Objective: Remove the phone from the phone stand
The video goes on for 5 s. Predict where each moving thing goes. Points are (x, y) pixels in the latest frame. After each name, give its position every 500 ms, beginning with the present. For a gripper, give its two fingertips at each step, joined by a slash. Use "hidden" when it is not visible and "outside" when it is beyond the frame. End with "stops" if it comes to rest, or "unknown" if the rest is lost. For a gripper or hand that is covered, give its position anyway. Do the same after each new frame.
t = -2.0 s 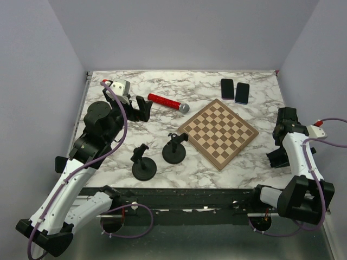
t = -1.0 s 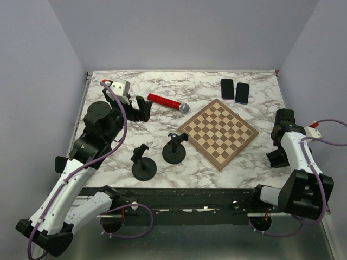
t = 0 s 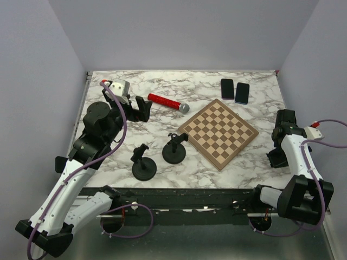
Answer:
black phone with blue edge: (242, 93) (242, 93) (242, 93) (242, 93) (242, 93) (242, 93) (241, 93) (238, 92) (235, 90) stops
black phone with teal edge: (280, 155) (279, 148) (267, 106) (263, 101) (260, 100) (257, 99) (254, 96) (252, 94) stops
robot's right gripper: (287, 145)/(294, 159) (287, 131)/(296, 144) (270, 97)/(282, 107) (260, 93)/(273, 99) (257, 93)/(269, 98) (252, 94)/(264, 98) (249, 92)/(261, 95) (246, 90)/(258, 92) (242, 89)/(257, 91) (248, 79)/(264, 83) (232, 86)/(249, 92)

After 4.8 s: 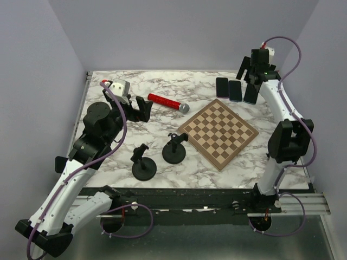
robot's left gripper: (131, 95)/(152, 101) (133, 96)/(154, 101) (116, 109)/(138, 110) (97, 134)/(119, 127) (78, 133)/(93, 115) (79, 157)/(83, 137) (77, 173)/(77, 153) (69, 176)/(70, 156) (65, 174)/(65, 155) stops
robot's right gripper: (243, 76)/(260, 82) (225, 85)/(241, 90) (216, 86)/(230, 89) (214, 87)/(227, 88) (214, 91)/(227, 91) (213, 93)/(227, 93) (212, 94)/(226, 94) (211, 95)/(224, 94) stops

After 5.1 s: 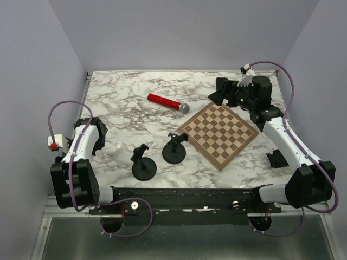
plain black phone: (69, 166) (69, 166) (69, 166) (69, 166) (69, 166) (69, 166) (69, 166) (69, 166) (66, 163) (66, 142) (91, 98)
robot's left gripper: (65, 176)/(64, 157) (62, 177)/(61, 158) (59, 175)/(58, 157) (60, 171)/(62, 153) (67, 176)/(69, 158) (67, 176)/(69, 157) (67, 175)/(69, 159) (68, 176)/(68, 160) (65, 173)/(65, 157) (60, 156)/(65, 139) (86, 97)/(100, 88)

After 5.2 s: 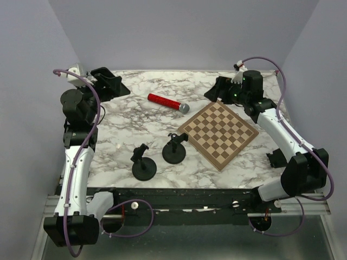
plain black phone: (107, 80) (127, 86) (134, 91) (134, 93) (136, 95) (136, 96) (139, 95) (168, 86) (206, 75) (213, 76) (213, 79)
robot's left gripper: (105, 79)/(120, 76) (125, 81)/(137, 82) (130, 90)/(139, 86) (131, 92)/(140, 87) (133, 94)/(142, 88) (133, 95)/(142, 89) (133, 95)/(143, 88) (124, 86)/(137, 83) stops
robot's right gripper: (205, 95)/(218, 96) (183, 99)/(195, 97) (155, 103)/(163, 98) (143, 103)/(149, 100) (143, 104)/(148, 101) (142, 108)/(142, 108) (144, 107)/(144, 107) (169, 100)/(169, 100) (207, 86)/(207, 86) (213, 86)/(213, 86) (212, 88)/(212, 88)

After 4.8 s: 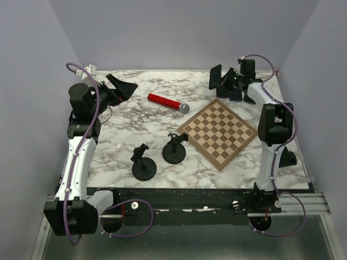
plain black phone: (215, 77) (210, 83) (207, 87) stops
robot's left gripper: (124, 89)/(135, 84) (123, 88)/(134, 83) (123, 89)/(134, 82) (124, 89)/(134, 82) (124, 89)/(134, 82) (124, 88)/(134, 82) (124, 88)/(134, 82) (128, 89)/(138, 84) (136, 89)/(149, 90) (132, 98)/(150, 108) (105, 109)/(127, 115)
robot's right gripper: (214, 85)/(214, 85) (209, 92)/(209, 92) (207, 94)/(207, 94) (206, 94)/(208, 97) (206, 92)/(211, 97) (206, 91)/(214, 97) (208, 91)/(218, 96) (220, 95)/(233, 100) (234, 96)/(249, 98) (249, 103)/(266, 102) (261, 113)/(277, 115)

